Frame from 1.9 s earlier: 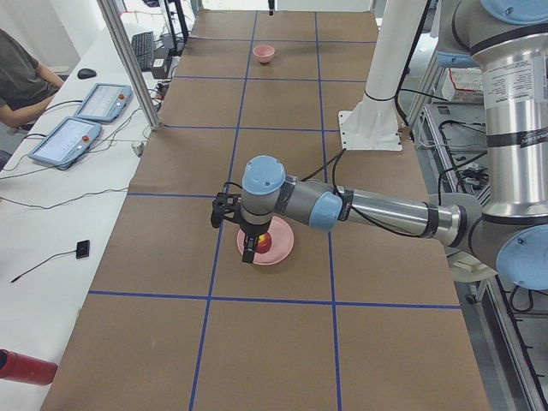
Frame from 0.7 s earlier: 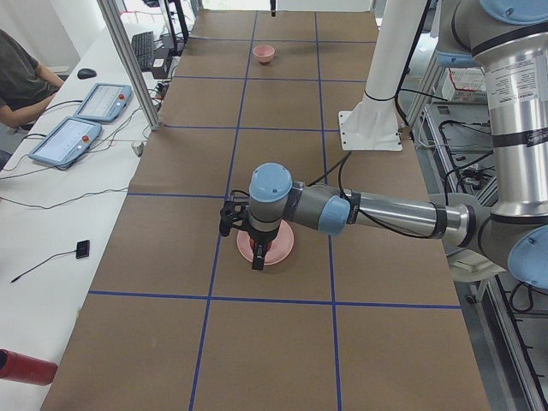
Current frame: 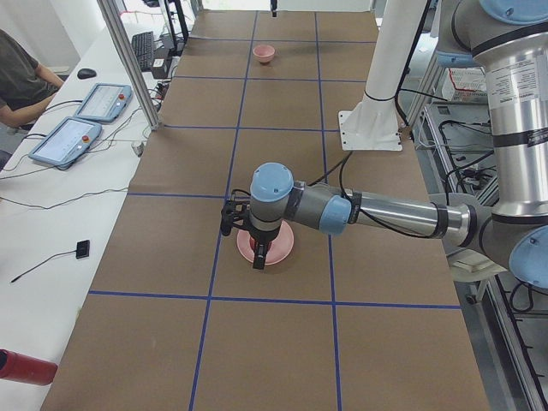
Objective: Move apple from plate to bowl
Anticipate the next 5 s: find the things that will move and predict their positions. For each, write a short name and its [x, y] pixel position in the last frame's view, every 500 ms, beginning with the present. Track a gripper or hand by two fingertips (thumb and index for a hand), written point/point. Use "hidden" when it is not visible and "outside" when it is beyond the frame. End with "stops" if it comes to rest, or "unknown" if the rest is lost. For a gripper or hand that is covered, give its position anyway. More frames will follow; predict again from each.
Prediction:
small pink bowl: [264, 54] [264, 54] [264, 54] [264, 54] [264, 54] [264, 54] [264, 54] [264, 54] [262, 53] [259, 75] [253, 98]
robot's right gripper: [275, 18]/[274, 13] [275, 19]/[274, 13] [274, 26]/[272, 20] [269, 32]/[267, 25] [265, 42]/[264, 36] [264, 48]/[264, 42] [265, 53]/[265, 48] [266, 51]/[266, 51] [266, 50]/[266, 49] [264, 79]/[265, 78] [255, 104]/[255, 104]

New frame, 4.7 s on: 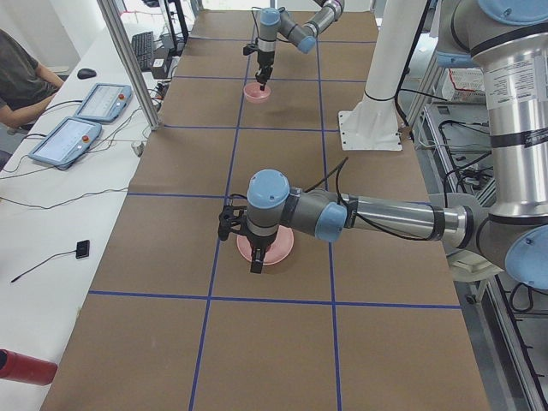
small pink bowl: [257, 92] [248, 104] [240, 115] [236, 120] stops
person's hand: outside outside outside outside outside outside [59, 84]/[63, 86] outside outside outside [1, 25]/[2, 18]
robot's left gripper: [256, 268]/[260, 240] [256, 271]/[260, 242] [257, 270]/[261, 241] [256, 267]/[260, 239] [250, 251]/[252, 226] [251, 242]/[255, 219] [253, 251]/[256, 228] [254, 251]/[258, 228] [258, 250]/[262, 229] stops
robot's right gripper: [262, 92]/[263, 91] [246, 112]/[246, 112] [244, 115]/[244, 114] [243, 114]/[249, 110] [247, 69]/[257, 65] [264, 39]/[269, 35] [271, 34]/[273, 28] stops

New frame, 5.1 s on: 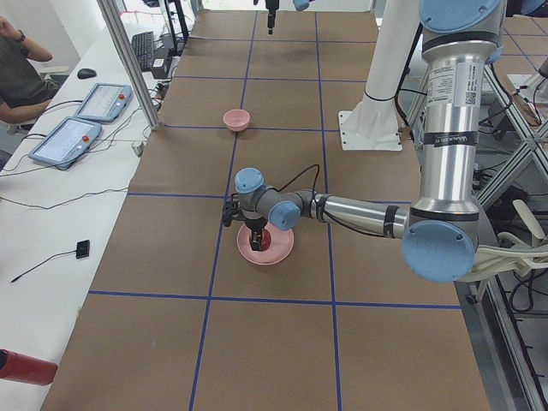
red apple: [261, 240] [256, 197] [251, 154] [245, 120] [238, 109] [234, 104] [233, 108] [234, 113] [236, 117] stops
robot's left gripper: [258, 248]/[261, 231] [257, 204]/[259, 187] [247, 148]/[250, 132] [244, 119]/[246, 105] [235, 105]/[237, 92] [233, 112]/[235, 100] [230, 116]/[231, 105] [234, 122]/[234, 111] [236, 124]/[237, 113] [236, 122]/[237, 110] [237, 120]/[239, 107]

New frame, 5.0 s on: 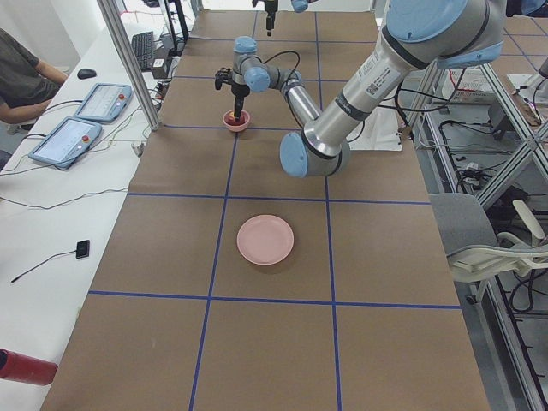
robot's left gripper: [237, 121]/[239, 108] [231, 158]/[240, 142] [223, 227]/[237, 206] [243, 257]/[252, 232] [249, 257]/[257, 231] [255, 256]/[262, 230] [254, 257]/[261, 231] [254, 261]/[261, 234] stops
robot's right gripper: [270, 37]/[272, 30] [270, 37]/[272, 30] [269, 33]/[272, 27] [269, 27]/[272, 21] [272, 24]/[274, 18] [273, 22]/[274, 15] stops

